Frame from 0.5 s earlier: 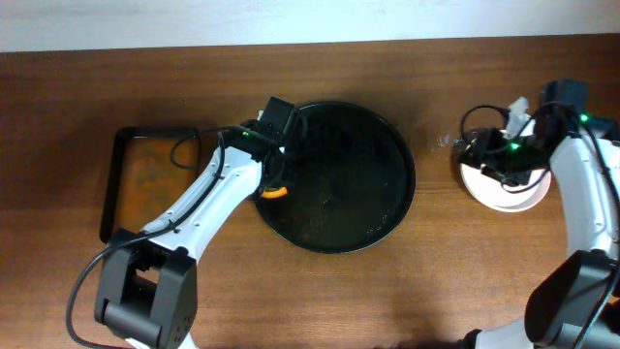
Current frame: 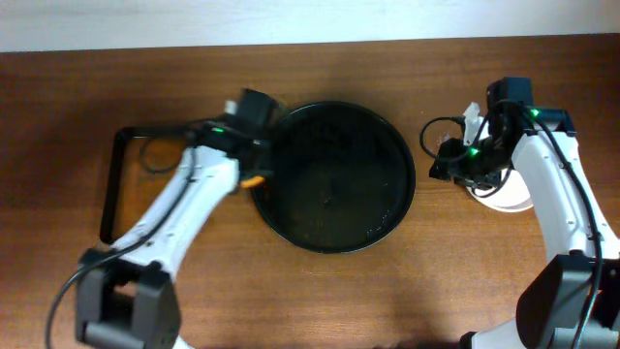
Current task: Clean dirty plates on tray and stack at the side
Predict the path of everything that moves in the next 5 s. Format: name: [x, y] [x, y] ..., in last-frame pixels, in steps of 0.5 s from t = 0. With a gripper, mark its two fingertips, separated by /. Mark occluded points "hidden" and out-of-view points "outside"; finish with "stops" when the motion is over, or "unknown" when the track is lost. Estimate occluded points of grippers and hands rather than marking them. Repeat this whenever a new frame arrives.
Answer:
orange and green sponge: [254, 167] [205, 163] [156, 159] [128, 161] [150, 179] [162, 187] stops
robot's left gripper: [243, 162]/[243, 162] [155, 170]/[155, 170] [152, 189]/[152, 189] [131, 161]/[131, 161] [153, 183]/[154, 183] [127, 197]/[176, 186] [116, 228]/[174, 215] [122, 242]/[179, 230] stops
robot's right gripper: [431, 175]/[453, 181] [431, 180]/[454, 185] [432, 182]/[454, 187] [432, 183]/[454, 187] [431, 183]/[454, 187] [423, 172]/[467, 177] [448, 213]/[503, 209] [455, 220]/[511, 217] [442, 219]/[500, 204] [421, 220]/[470, 209] [421, 220]/[470, 209]

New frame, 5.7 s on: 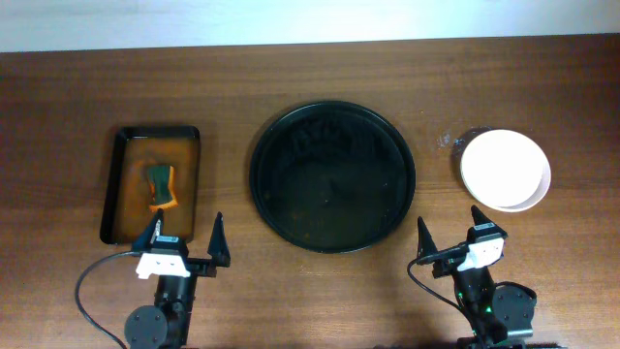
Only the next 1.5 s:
robot's left gripper: [163, 210]/[218, 213] [171, 221]/[223, 224] stops

